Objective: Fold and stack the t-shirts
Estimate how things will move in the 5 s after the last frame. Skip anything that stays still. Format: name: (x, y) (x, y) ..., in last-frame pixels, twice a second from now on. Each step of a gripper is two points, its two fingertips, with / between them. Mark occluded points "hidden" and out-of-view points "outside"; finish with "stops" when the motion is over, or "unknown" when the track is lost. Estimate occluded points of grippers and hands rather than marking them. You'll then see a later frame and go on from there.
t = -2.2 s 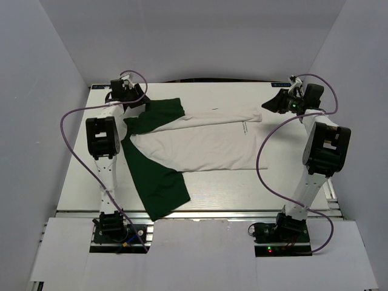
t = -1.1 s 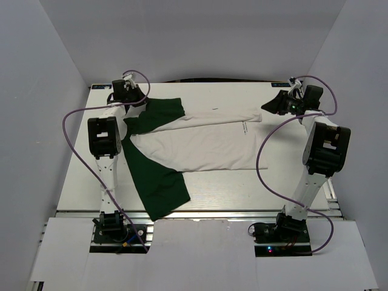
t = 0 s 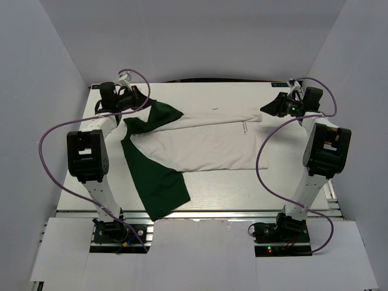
robot's left gripper: (155, 101)/(155, 101) (159, 117)/(159, 117) (162, 131)/(162, 131) (157, 136)/(161, 135) (160, 121)/(167, 120) (163, 126)/(170, 127) (168, 127)/(168, 127) (182, 137)/(185, 138) (191, 137)/(197, 137) (179, 137)/(181, 136) (184, 153)/(185, 153)
robot's right gripper: (261, 109)/(264, 109) (260, 110)/(263, 110) (259, 110)/(262, 110) (258, 112)/(261, 111) (255, 113)/(258, 113) (255, 113)/(258, 113) (255, 112)/(258, 112) (255, 111)/(258, 111) (255, 111)/(258, 111) (255, 114)/(258, 113) (255, 116)/(258, 115)

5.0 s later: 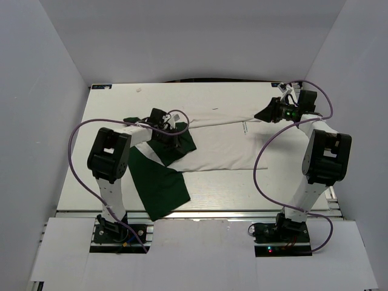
white t-shirt with dark green sleeves: (190, 149) (190, 149) (190, 149) (190, 149) (190, 149) (190, 149) (190, 149) (190, 148) (189, 144) (189, 136) (189, 131)
robot's left gripper: (184, 153)/(185, 153) (171, 131)/(185, 129) (139, 169)/(146, 160) (131, 189)/(138, 180) (133, 184)/(140, 176) (138, 178)/(138, 178) (137, 179)/(137, 179) (137, 180)/(137, 180) (136, 163)/(136, 163) (131, 147)/(131, 147) (131, 132)/(131, 132)
robot's right gripper: (255, 116)/(258, 115) (256, 126)/(261, 123) (259, 156)/(261, 145) (259, 155)/(262, 143) (259, 154)/(262, 143) (261, 159)/(262, 147) (261, 172)/(260, 160) (262, 165)/(262, 164) (267, 147)/(267, 147) (265, 128)/(265, 128) (265, 121)/(265, 121)

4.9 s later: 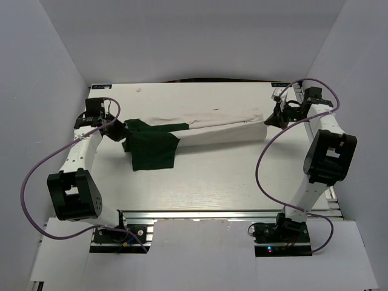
white t-shirt with dark green sleeves: (189, 132) (190, 131) (190, 129) (190, 129) (191, 129) (191, 129) (191, 127) (192, 125) stops
robot's left gripper: (131, 133)/(131, 133) (131, 125)/(131, 125) (132, 123)/(132, 123) (133, 126)/(133, 126) (133, 126)/(133, 126) (133, 125)/(133, 125) (133, 125)/(133, 125) (133, 125)/(133, 125) (126, 126)/(130, 118) (115, 115)/(122, 104) (113, 136)/(124, 123)
robot's right gripper: (265, 122)/(265, 122) (261, 117)/(261, 117) (259, 115)/(259, 115) (258, 115)/(258, 115) (256, 115)/(256, 115) (256, 116)/(256, 116) (255, 112)/(255, 112) (255, 108)/(255, 108) (255, 109)/(260, 105) (251, 99)/(258, 90) (202, 146)/(198, 136)

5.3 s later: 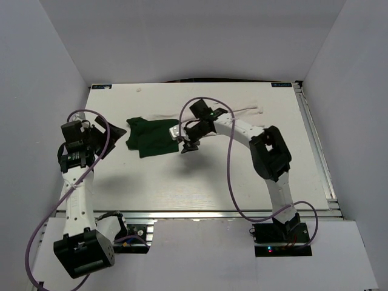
robot's left gripper: (114, 144)/(125, 131) (116, 155)/(126, 141) (117, 156)/(127, 142) (120, 161)/(130, 146) (121, 161)/(131, 147) (132, 170)/(138, 158) (143, 155)/(149, 146) (152, 150)/(156, 143) (156, 150)/(156, 150) (153, 146)/(153, 146) (146, 138)/(146, 138)
robot's right gripper: (181, 153)/(177, 144) (175, 154)/(172, 146) (174, 149)/(174, 149) (166, 134)/(166, 134) (170, 125)/(170, 125) (172, 125)/(172, 125) (175, 124)/(175, 124) (175, 125)/(175, 125) (176, 125)/(176, 125) (180, 128)/(180, 128) (182, 131)/(182, 131)

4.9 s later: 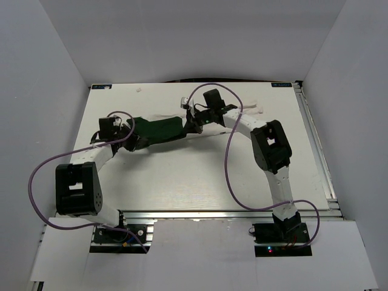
robot's left gripper: (147, 140)/(147, 140) (147, 132)/(147, 132) (147, 129)/(147, 129) (144, 124)/(144, 124) (140, 126)/(141, 121) (131, 119)/(132, 108) (146, 118)/(147, 114) (157, 127)/(159, 124) (151, 123)/(152, 120) (143, 128)/(144, 125) (136, 120)/(142, 106)
robot's right gripper: (182, 132)/(182, 132) (177, 123)/(177, 123) (177, 123)/(178, 121) (179, 119)/(181, 113) (179, 119)/(181, 112) (175, 119)/(179, 112) (172, 119)/(176, 113) (174, 118)/(175, 117) (176, 124)/(177, 124) (178, 123)/(180, 120) (192, 100)/(196, 94)

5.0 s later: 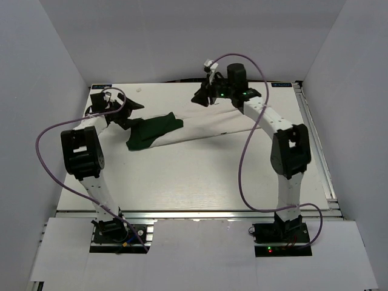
white t-shirt with dark green sleeves: (193, 124) (193, 124) (193, 124) (194, 124) (195, 123) (193, 123) (194, 122) (202, 120) (205, 119) (207, 118) (208, 118)
robot's left gripper: (137, 121)/(143, 107) (125, 135)/(136, 126) (129, 132)/(142, 127) (136, 131)/(145, 127) (144, 132)/(145, 132) (140, 126)/(141, 126) (142, 111)/(143, 110) (168, 112)/(169, 112) (180, 113)/(181, 112) (186, 116)/(187, 116) (189, 113)/(189, 113)
robot's right gripper: (191, 101)/(194, 96) (206, 120)/(209, 115) (208, 121)/(212, 115) (210, 122)/(214, 117) (213, 124)/(216, 119) (221, 122)/(225, 117) (222, 124)/(226, 119) (224, 127)/(228, 122) (224, 129)/(228, 124) stops

